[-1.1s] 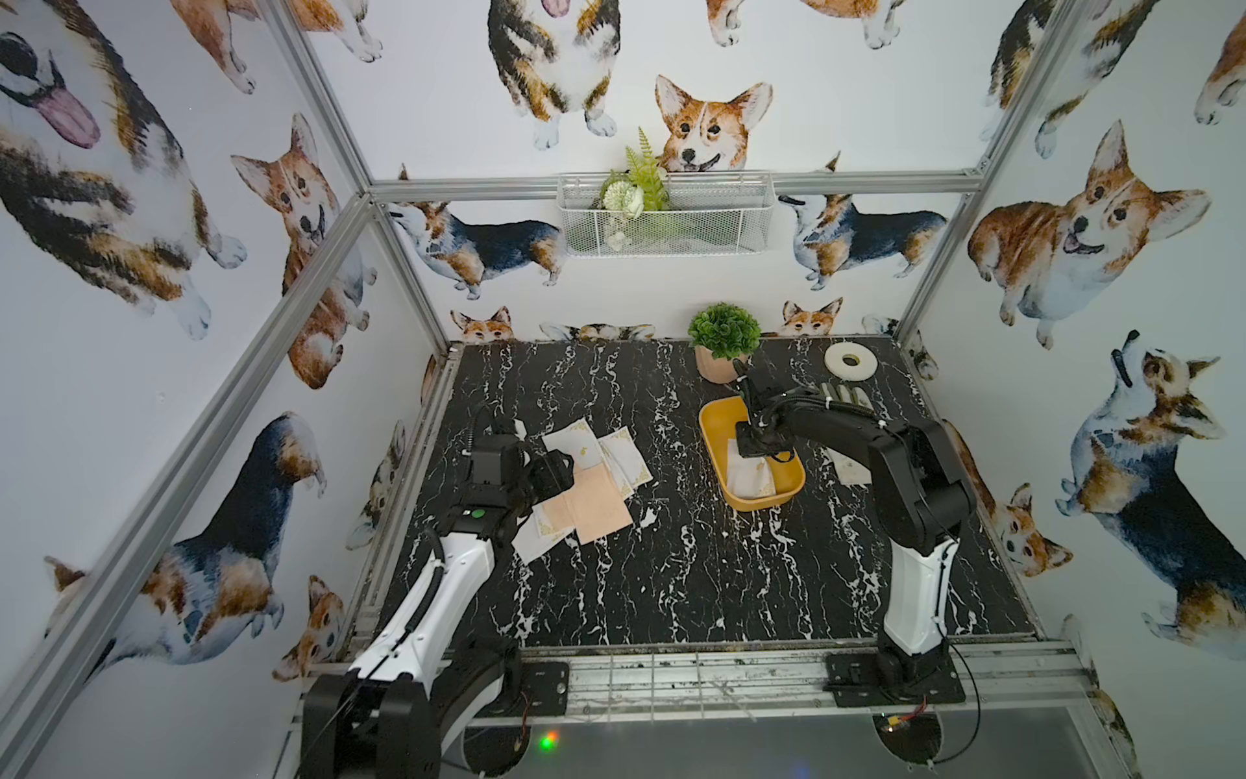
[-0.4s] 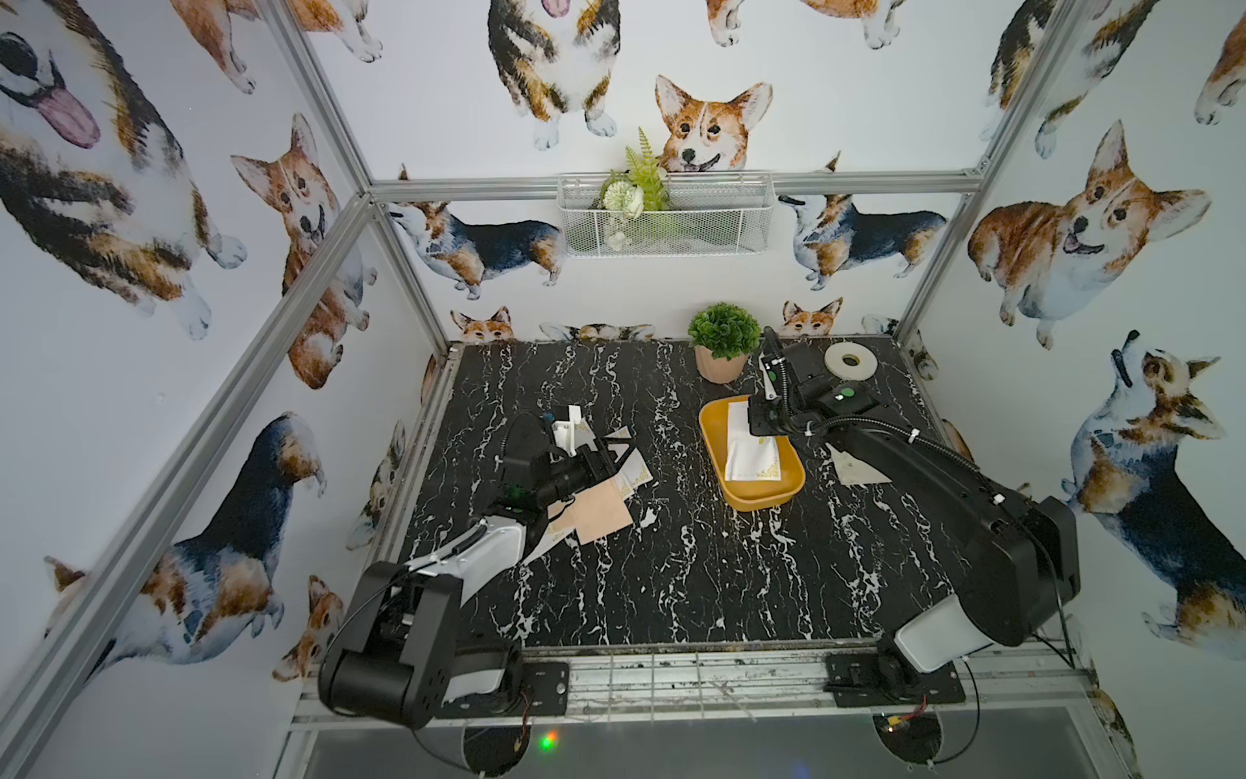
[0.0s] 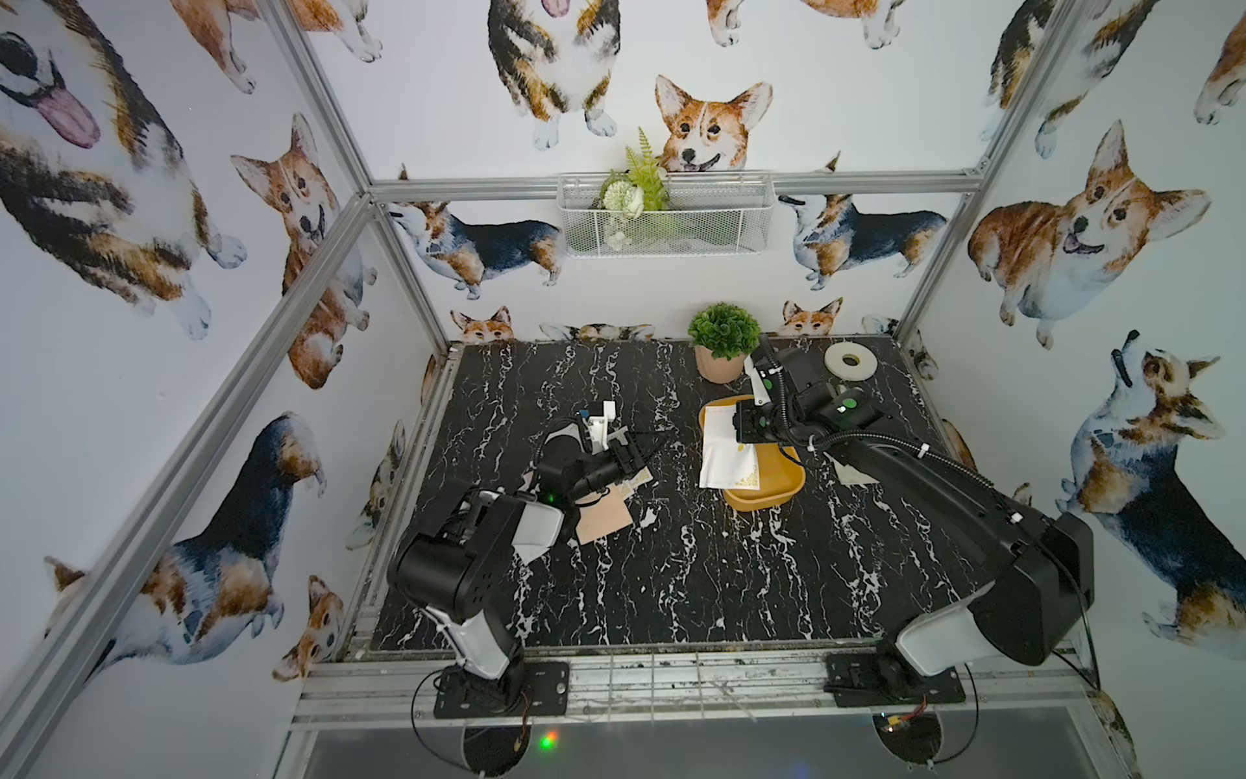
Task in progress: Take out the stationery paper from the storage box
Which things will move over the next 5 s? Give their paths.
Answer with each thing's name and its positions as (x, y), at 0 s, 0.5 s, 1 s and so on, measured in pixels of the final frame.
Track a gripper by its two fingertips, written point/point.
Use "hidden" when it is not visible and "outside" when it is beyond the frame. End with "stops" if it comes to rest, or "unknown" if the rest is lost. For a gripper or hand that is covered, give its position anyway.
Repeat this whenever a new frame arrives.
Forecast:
white stationery paper: (730, 448) (712, 451) (701, 449) (689, 446) (679, 444) (676, 444) (670, 443) (650, 443) (610, 474) (600, 495) (596, 499)
robot's left gripper: (657, 445)/(668, 435) (698, 438)/(702, 434) (700, 428)/(700, 428) (674, 437)/(675, 438) (671, 427)/(671, 427) (666, 428)/(666, 428) (660, 429)/(661, 429) (637, 420)/(637, 420) (599, 457)/(599, 457) (575, 471)/(601, 463) (495, 445)/(549, 433)
robot's right gripper: (733, 418)/(738, 418) (711, 421)/(716, 421) (702, 422)/(733, 421) (720, 406)/(735, 417) (701, 415)/(690, 420) (679, 426)/(679, 426) (684, 423)/(684, 423) (691, 425)/(701, 426) (696, 444)/(716, 443) (698, 445)/(726, 444) (771, 421)/(821, 417)

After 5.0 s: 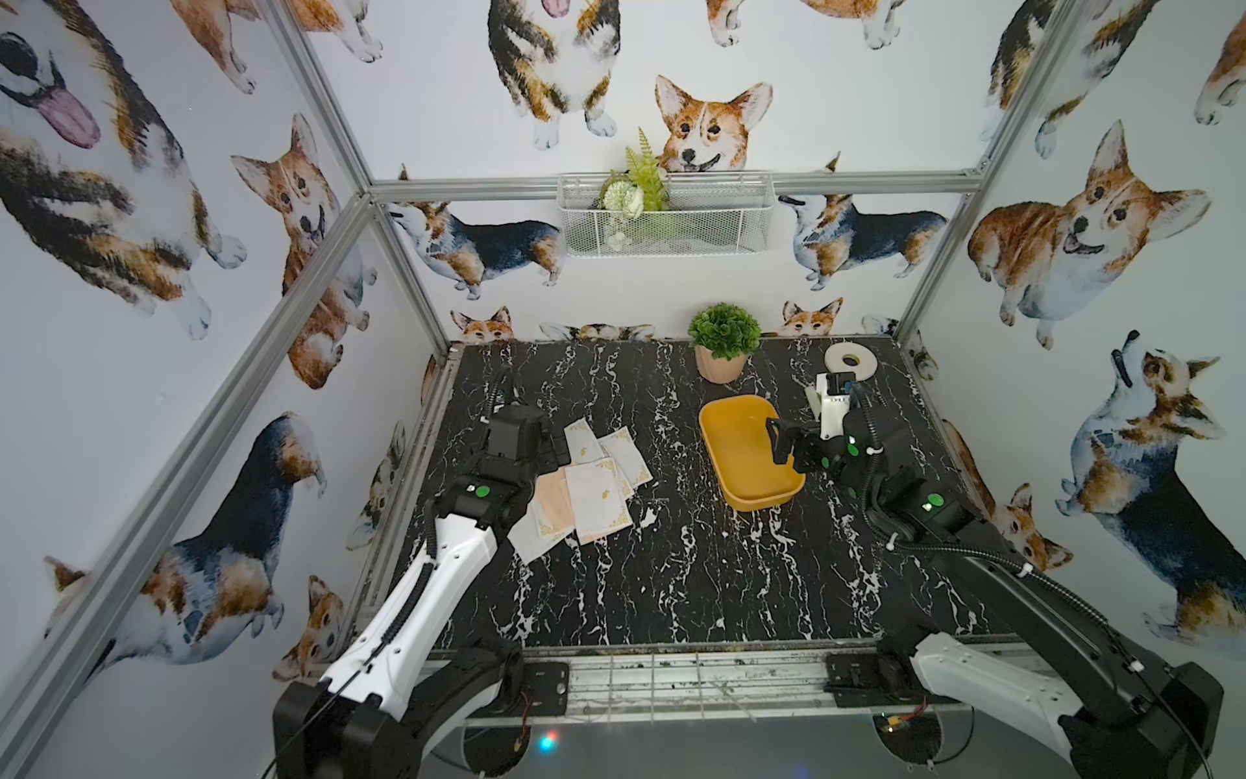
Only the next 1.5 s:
robot's left gripper: (495, 445)/(549, 433) (493, 468)/(543, 465) (499, 459)/(546, 457) (501, 448)/(548, 446)
robot's right gripper: (771, 420)/(821, 417) (817, 453)/(869, 453) (838, 451)/(890, 456) (841, 449)/(890, 456)

